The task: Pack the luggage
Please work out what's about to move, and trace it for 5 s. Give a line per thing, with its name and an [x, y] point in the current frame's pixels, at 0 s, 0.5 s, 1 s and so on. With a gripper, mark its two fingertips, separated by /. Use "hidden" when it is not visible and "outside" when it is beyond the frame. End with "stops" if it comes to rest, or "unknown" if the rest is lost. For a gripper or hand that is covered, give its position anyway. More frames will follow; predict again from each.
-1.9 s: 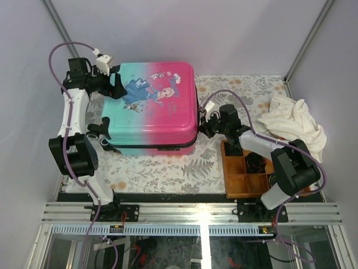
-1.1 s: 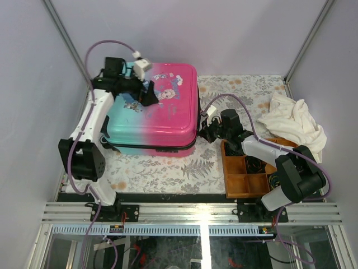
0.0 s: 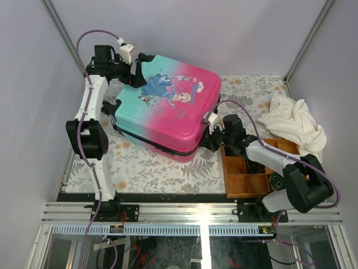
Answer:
pink and teal suitcase: [166, 108] [166, 108] [166, 108] [166, 108] [166, 108] [166, 108] [166, 107] [166, 107] [165, 107] [158, 105] [155, 105]
robot's left gripper: [131, 76]/[144, 82] [166, 108]/[176, 127] [185, 121]/[194, 141] [179, 125]/[187, 142] [178, 127]/[184, 142] [178, 127]/[183, 142] [178, 126]/[183, 141] [176, 123]/[184, 142] [189, 116]/[200, 135] [161, 120]/[170, 134] [152, 123]/[158, 136]
robot's right gripper: [200, 144]/[200, 144] [200, 145]/[200, 145] [200, 144]/[200, 144] [210, 135]/[210, 135] [216, 126]/[216, 126] [215, 120]/[215, 120] [211, 120]/[212, 119] [211, 119]/[211, 119] [211, 120]/[211, 120] [197, 129]/[197, 129] [201, 125]/[201, 125]

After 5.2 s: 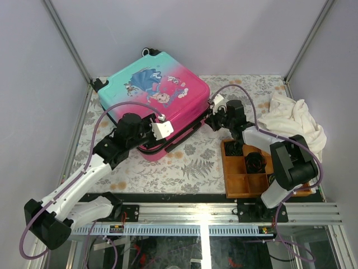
pink and teal suitcase: [154, 105] [157, 105] [159, 105] [159, 105] [159, 106] [158, 111] [158, 114] stops
robot's left gripper: [154, 123]/[159, 136] [162, 134]/[165, 148] [184, 158]/[185, 172] [184, 146]/[188, 159] [183, 145]/[184, 149] [172, 157]/[172, 159] [165, 165]/[164, 167] [164, 164]/[163, 166] [166, 154]/[162, 170] [162, 130]/[164, 154] [97, 103]/[118, 108]
robot's right gripper: [207, 120]/[207, 120] [209, 128]/[209, 128] [207, 132]/[207, 132] [207, 132]/[207, 132] [207, 132]/[207, 132] [213, 135]/[213, 135] [212, 136]/[212, 136] [206, 132]/[206, 132] [208, 128]/[211, 124] [212, 122]/[223, 110] [210, 104]/[223, 95]

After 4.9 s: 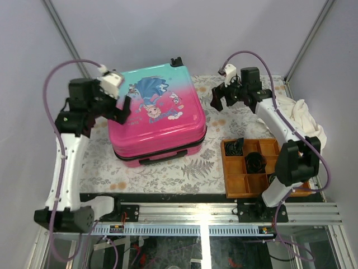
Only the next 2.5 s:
pink and teal suitcase: [155, 114] [157, 114] [172, 109] [176, 108] stops
robot's left gripper: [110, 101]/[130, 111] [102, 110]/[116, 108] [130, 99]/[143, 99] [122, 88]/[139, 89] [102, 98]/[123, 102] unknown
robot's right gripper: [211, 105]/[224, 95] [209, 112]/[222, 105] [221, 117]/[235, 110] [224, 117]/[239, 107] [233, 113]/[250, 104] unknown

